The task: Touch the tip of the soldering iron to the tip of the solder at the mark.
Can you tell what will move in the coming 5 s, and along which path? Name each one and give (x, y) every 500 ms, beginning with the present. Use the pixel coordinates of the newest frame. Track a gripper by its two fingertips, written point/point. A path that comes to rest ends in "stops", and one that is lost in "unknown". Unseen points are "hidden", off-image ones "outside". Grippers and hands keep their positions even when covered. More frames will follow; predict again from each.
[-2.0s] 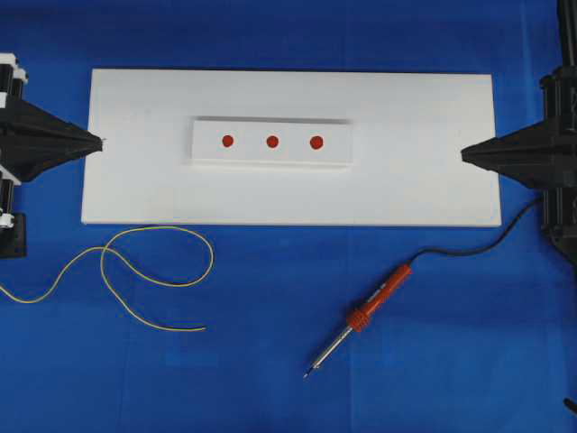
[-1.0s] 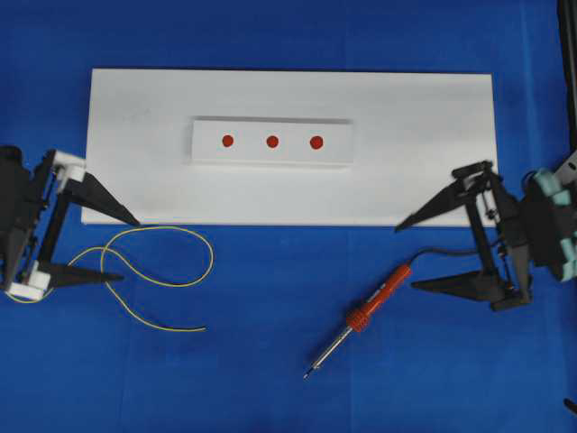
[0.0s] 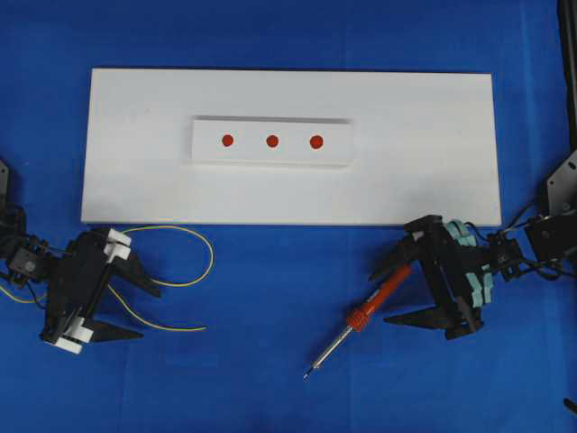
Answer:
red-handled soldering iron: (361, 318) (356, 313) (354, 289) (359, 234) (364, 180) (347, 145) (332, 135) (331, 135) (318, 137) (298, 140) (296, 141)
yellow solder wire: (124, 272) (125, 271) (125, 264) (124, 246) (124, 229) (124, 213) (125, 207) stops
robot's left gripper: (156, 295)/(135, 340) (152, 316)/(150, 322) (154, 321)/(151, 327) (142, 285)/(141, 291) (164, 197)/(165, 203) (178, 157)/(179, 163) (182, 153)/(183, 158) (190, 155)/(191, 161) stops
robot's right gripper: (391, 321)/(377, 276) (378, 314)/(372, 297) (380, 306)/(377, 298) (412, 276)/(410, 267) (401, 184)/(401, 175) (363, 150)/(364, 141) (351, 141)/(353, 132) (351, 141)/(352, 132) (343, 143)/(344, 135) (317, 146)/(319, 138) (316, 146)/(318, 138)

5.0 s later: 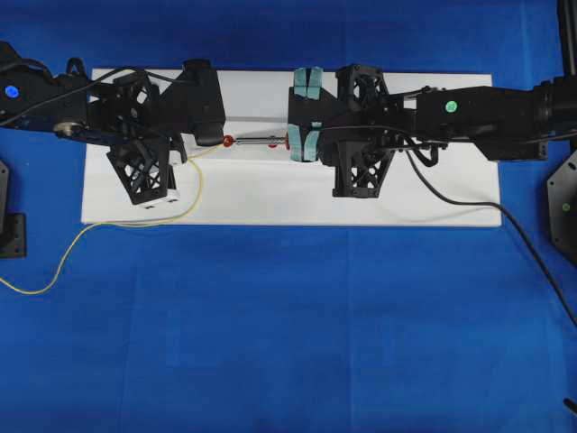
red-handled soldering iron: (296, 141) (296, 141) (296, 141) (296, 141) (296, 141) (296, 141) (303, 139) (329, 135) (355, 130) (368, 128) (367, 129)
yellow solder wire: (126, 207) (126, 207) (126, 207) (126, 207) (126, 207) (121, 205) (117, 204) (125, 202) (132, 201) (137, 200) (138, 200)
robot's left gripper: (189, 155)/(190, 160) (189, 156)/(190, 161) (190, 156)/(190, 162) (189, 157)/(190, 162) (189, 157)/(190, 162) (163, 152)/(164, 158) (152, 152)/(153, 158) (151, 152)/(152, 158) (200, 152)/(201, 158) (232, 160)/(233, 166) (232, 159)/(233, 165)
robot's right gripper: (316, 146)/(318, 138) (317, 146)/(318, 138) (317, 146)/(318, 138) (317, 146)/(318, 138) (317, 146)/(318, 138) (317, 146)/(318, 138) (320, 142)/(321, 133) (359, 138)/(360, 129) (378, 135)/(380, 126) (392, 136)/(394, 127) (390, 137)/(391, 128)

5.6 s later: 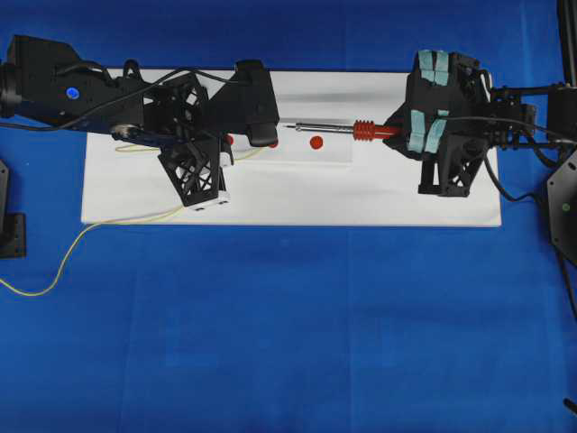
red-handled soldering iron: (366, 131) (359, 135) (350, 139) (343, 143) (343, 143) (343, 144) (343, 144) (343, 144) (343, 144) (343, 143) (362, 139)
yellow solder wire: (139, 200) (139, 200) (139, 200) (139, 200) (139, 200) (140, 201) (140, 201) (140, 201) (137, 201) (129, 201) (124, 202)
robot's left gripper: (236, 157)/(237, 163) (235, 158)/(236, 163) (235, 158)/(236, 163) (235, 158)/(236, 163) (234, 158)/(236, 164) (236, 161)/(237, 166) (236, 161)/(237, 166) (236, 161)/(236, 166) (234, 160)/(235, 165) (194, 155)/(195, 161) (193, 154)/(194, 160)
robot's right gripper: (387, 139)/(389, 131) (380, 145)/(381, 137) (365, 148)/(367, 140) (363, 150)/(364, 142) (363, 150)/(364, 142) (363, 151)/(365, 143) (363, 152)/(365, 144) (363, 151)/(365, 143) (364, 151)/(365, 143) (363, 151)/(365, 143) (378, 145)/(380, 136)

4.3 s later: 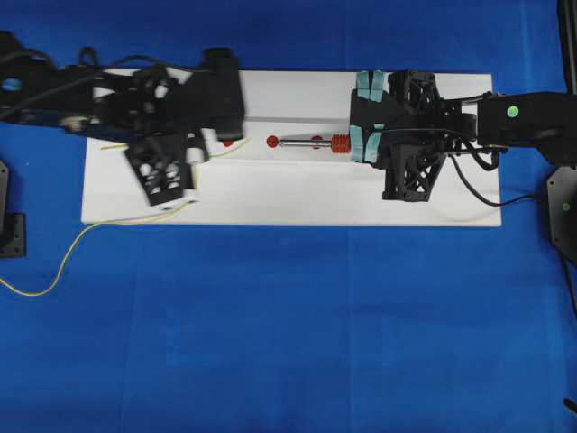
red-handled soldering iron: (343, 144) (344, 142) (393, 135) (404, 130) (411, 128) (412, 130) (410, 131) (394, 140) (389, 146) stops
yellow solder wire: (132, 200) (124, 202) (124, 202) (142, 198) (154, 196) stops
robot's left gripper: (212, 154)/(213, 160) (193, 154)/(194, 160) (193, 155)/(194, 160) (229, 153)/(230, 159) (285, 157)/(286, 162) (285, 156)/(286, 162) (284, 156)/(285, 161) (282, 157)/(283, 162) (284, 161)/(285, 166) stops
robot's right gripper: (363, 151)/(365, 143) (364, 149)/(366, 141) (415, 144)/(417, 135) (424, 139)/(426, 131) (432, 137)/(434, 129) (433, 139)/(435, 131) (430, 139)/(433, 131) (414, 149)/(416, 141) (409, 154)/(411, 146) stops

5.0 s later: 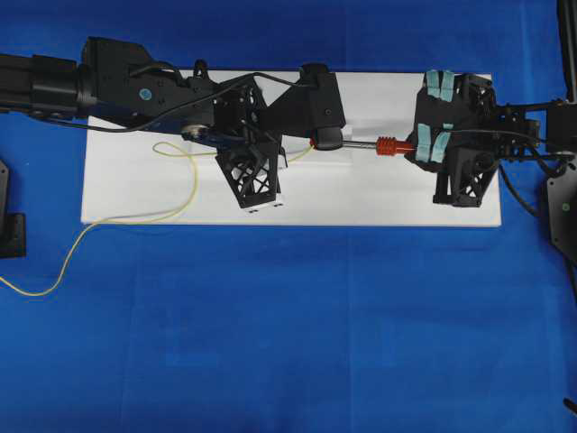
red-handled soldering iron: (389, 146) (389, 146) (389, 146) (389, 146) (389, 146) (405, 139) (417, 166) (416, 224) (402, 282) (374, 311) (356, 321)
yellow solder wire: (157, 197) (157, 197) (157, 197) (156, 196) (149, 197) (143, 199) (139, 216) (133, 245) (126, 273) (124, 282) (123, 282)
robot's left gripper: (285, 161)/(286, 166) (285, 160)/(286, 166) (285, 159)/(286, 165) (285, 159)/(286, 164) (260, 152)/(261, 158) (248, 156)/(249, 161) (247, 155)/(248, 161) (232, 219)/(232, 225) (195, 338)/(193, 344) (196, 362)/(194, 368) (191, 351)/(189, 357)
robot's right gripper: (409, 154)/(411, 146) (409, 154)/(411, 146) (410, 154)/(412, 146) (410, 155)/(412, 147) (410, 155)/(411, 147) (416, 148)/(418, 140) (451, 140)/(453, 132) (444, 199)/(444, 190) (426, 288)/(424, 278) (394, 316)/(391, 308) (378, 326)/(375, 315)

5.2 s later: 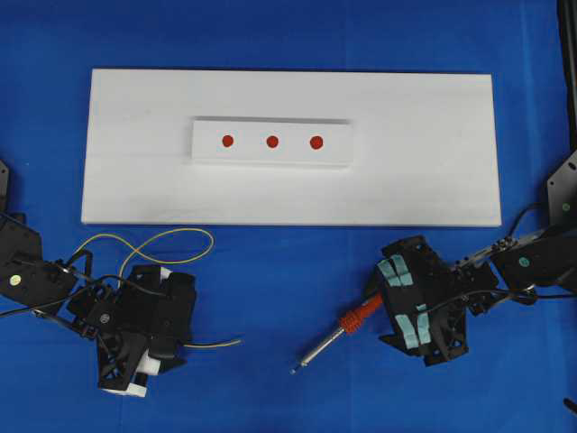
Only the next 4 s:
robot's left gripper: (192, 338)/(186, 361) (197, 284)/(182, 341) (163, 163)/(154, 226) (81, 144)/(72, 208) (74, 154)/(65, 213) stops
robot's right gripper: (382, 343)/(370, 298) (400, 324)/(384, 262) (468, 210)/(466, 137) (495, 199)/(495, 132) (476, 213)/(474, 152) stops

